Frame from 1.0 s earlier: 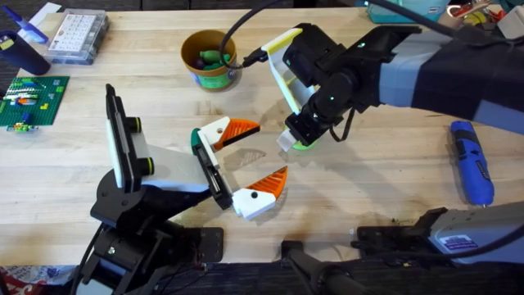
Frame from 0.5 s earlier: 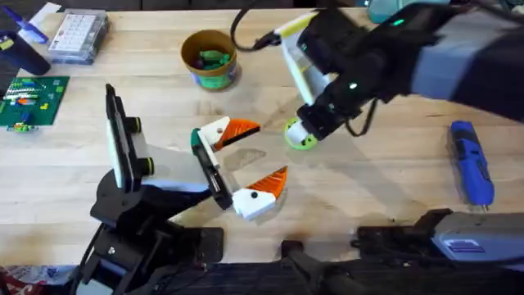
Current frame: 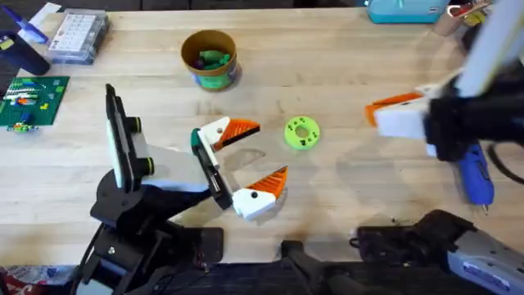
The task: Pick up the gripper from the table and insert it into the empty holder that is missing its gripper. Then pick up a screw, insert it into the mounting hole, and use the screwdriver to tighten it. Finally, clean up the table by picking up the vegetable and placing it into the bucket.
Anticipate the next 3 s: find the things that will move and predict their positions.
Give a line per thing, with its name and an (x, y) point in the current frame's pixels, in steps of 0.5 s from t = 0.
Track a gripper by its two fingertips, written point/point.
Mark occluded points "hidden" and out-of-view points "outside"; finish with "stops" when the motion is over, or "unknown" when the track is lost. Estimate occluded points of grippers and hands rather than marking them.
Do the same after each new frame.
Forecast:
robot's right gripper: (366, 114)/(370, 111) (342, 128)/(383, 110) (312, 138)/(346, 126) (287, 153)/(317, 141) (286, 146)/(308, 135) (296, 146)/(300, 144) (298, 146)/(302, 144)

